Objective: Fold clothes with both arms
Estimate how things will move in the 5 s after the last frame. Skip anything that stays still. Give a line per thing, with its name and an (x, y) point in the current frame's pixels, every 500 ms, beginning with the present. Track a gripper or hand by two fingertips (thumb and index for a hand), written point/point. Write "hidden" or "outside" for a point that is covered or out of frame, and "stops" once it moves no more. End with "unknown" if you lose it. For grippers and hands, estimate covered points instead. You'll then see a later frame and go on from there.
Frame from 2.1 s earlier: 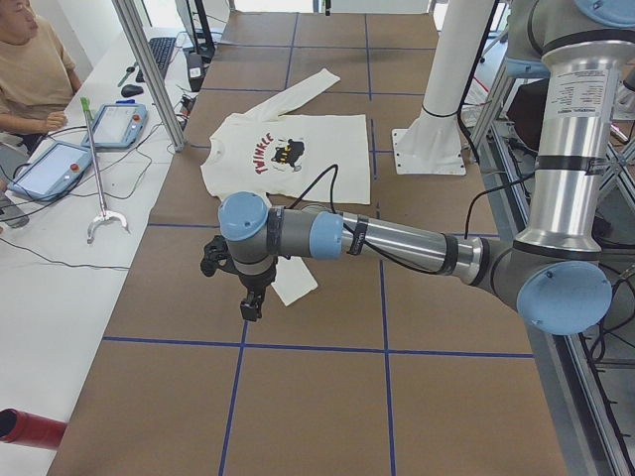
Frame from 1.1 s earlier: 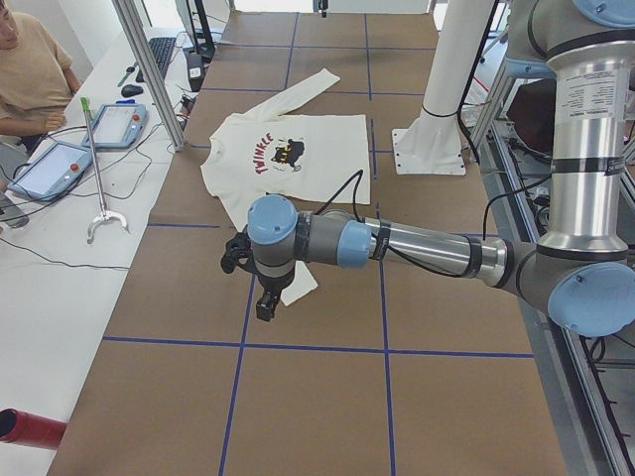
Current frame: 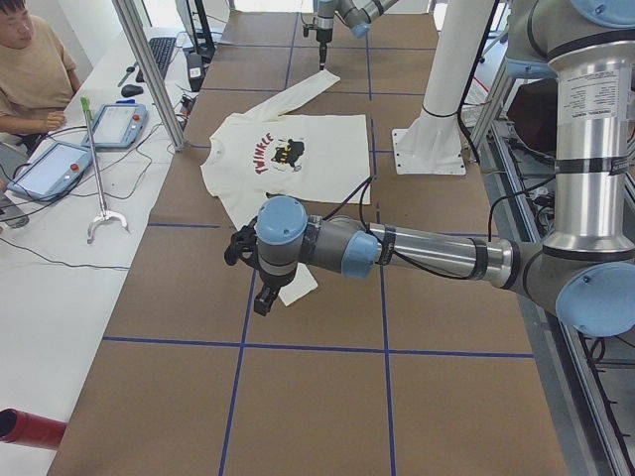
human hand on the right: (62, 113)/(67, 120) (61, 112)/(67, 119) (61, 111)/(67, 118) (58, 114)/(63, 120) (50, 125)/(53, 131) (49, 123)/(53, 129) (49, 121)/(53, 128) (48, 120)/(53, 127) (46, 124)/(51, 130) (41, 128)/(46, 135) (34, 134)/(39, 141)
robot's left gripper: (266, 308)/(284, 277) (266, 305)/(284, 275) (265, 302)/(284, 272) (264, 296)/(283, 267) (264, 296)/(283, 266) (264, 297)/(283, 267) (273, 295)/(282, 265) (278, 315)/(280, 289) (284, 309)/(286, 289) (289, 309)/(290, 292) (286, 294)/(286, 292)
robot's right gripper: (322, 72)/(321, 66) (323, 74)/(323, 69) (324, 71)/(324, 71) (305, 77)/(305, 77) (279, 96)/(279, 96) (277, 160)/(277, 159) (271, 159)/(276, 154) (270, 112)/(278, 110) (277, 85)/(283, 83) stops

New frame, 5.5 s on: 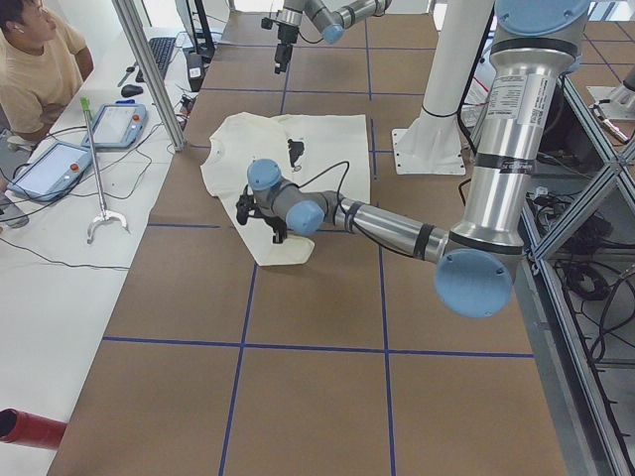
cream long-sleeve shirt: (283, 170) (285, 165) (286, 160) stops
robot's left gripper: (284, 237)/(284, 237) (285, 133)/(285, 132) (300, 100)/(300, 99) (298, 111)/(297, 102) (292, 126)/(291, 107) (290, 140)/(289, 121) (291, 143)/(288, 125) (290, 143)/(288, 124) (295, 149)/(291, 130) (339, 189)/(332, 172) (355, 207)/(348, 194)
robot's right gripper: (277, 75)/(283, 73) (280, 45)/(283, 44) (282, 35)/(285, 35) (282, 38)/(285, 38) (306, 70)/(310, 68) (343, 112)/(348, 107) (360, 121)/(366, 116) (363, 121)/(365, 118) (364, 118)/(364, 118) stops

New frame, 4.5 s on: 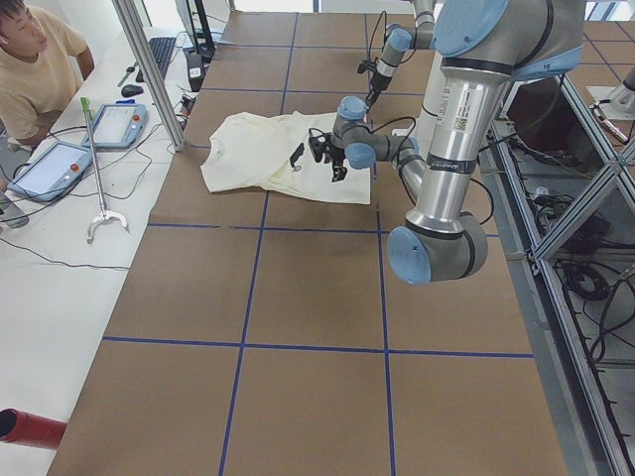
robot's left gripper: (340, 189)/(333, 173) (355, 208)/(348, 194) (361, 206)/(355, 195) (368, 205)/(363, 196) (370, 207)/(365, 198) (370, 198)/(370, 198) (391, 172)/(391, 171) (370, 157)/(370, 157) (312, 172)/(312, 172) (276, 184)/(275, 184) (256, 183)/(256, 183)
robot's right gripper: (365, 114)/(365, 114) (365, 114)/(365, 114) (365, 114)/(365, 114) (365, 114)/(365, 114) (365, 114)/(365, 114) (365, 114)/(365, 114) (377, 98)/(378, 98) (363, 88)/(363, 88) (316, 98)/(316, 98) (282, 101)/(282, 100) (270, 103)/(270, 103)

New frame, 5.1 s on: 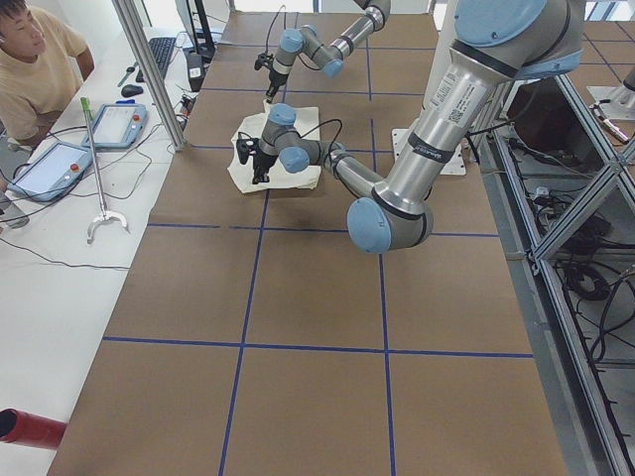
cream long-sleeve shirt: (278, 149) (277, 150) (275, 152) (274, 154) (274, 154) (274, 154) (274, 153) (279, 150) (300, 142) (321, 134) (333, 129)
robot's left gripper: (255, 184)/(255, 183) (249, 188)/(249, 188) (246, 188)/(246, 184) (248, 178)/(246, 168) (251, 175)/(249, 164) (252, 176)/(250, 165) (252, 176)/(250, 165) (252, 175)/(250, 164) (253, 170)/(251, 159) (274, 158)/(272, 144) (320, 158)/(314, 142)
robot's right gripper: (269, 103)/(269, 103) (263, 106)/(263, 106) (260, 108)/(260, 107) (280, 95)/(284, 91) (308, 105)/(315, 99) (308, 114)/(314, 109) (308, 115)/(311, 112) (316, 105)/(316, 105) (359, 94)/(359, 94) (402, 98)/(403, 94) (379, 94)/(383, 88)

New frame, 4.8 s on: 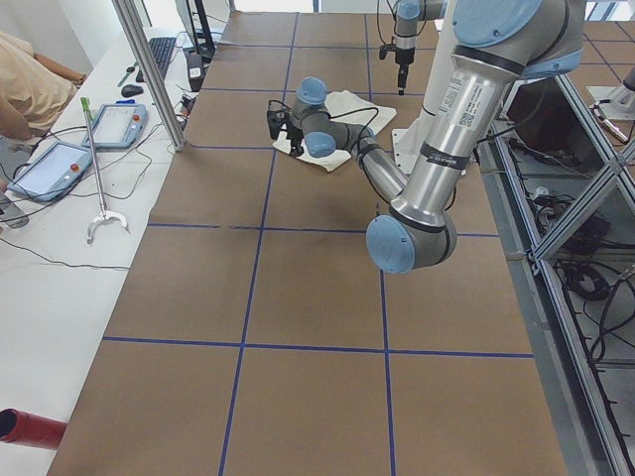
cream long-sleeve shirt: (333, 129) (333, 129) (333, 129) (331, 130) (329, 131) (325, 132) (310, 138) (294, 144) (288, 147) stops
robot's left gripper: (299, 155)/(295, 139) (338, 167)/(333, 154) (340, 172)/(335, 162) (334, 170)/(330, 162) (329, 172)/(328, 168) (306, 168)/(306, 168) (257, 158)/(257, 157) (231, 146)/(231, 145) (250, 141)/(249, 128) (255, 142)/(253, 129) (255, 143)/(253, 129)
robot's right gripper: (396, 96)/(399, 90) (357, 93)/(364, 89) (351, 93)/(359, 89) (351, 93)/(358, 89) (351, 93)/(358, 89) (351, 94)/(358, 90) (350, 94)/(357, 90) (347, 103)/(354, 100) (341, 119)/(350, 115) (337, 126)/(346, 120) (336, 127)/(345, 121)

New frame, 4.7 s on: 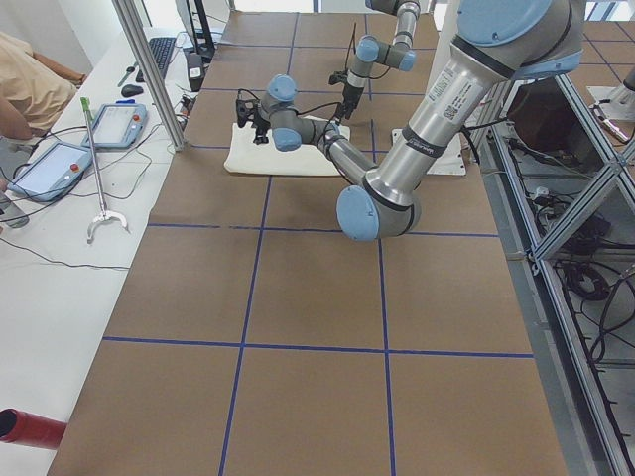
robot's left gripper: (255, 142)/(253, 129) (255, 142)/(254, 129) (255, 142)/(254, 129) (255, 142)/(254, 128) (256, 144)/(254, 130) (256, 144)/(254, 130) (256, 144)/(254, 130) (296, 161)/(292, 146) (332, 172)/(325, 157) (348, 172)/(342, 160) (355, 173)/(351, 166)

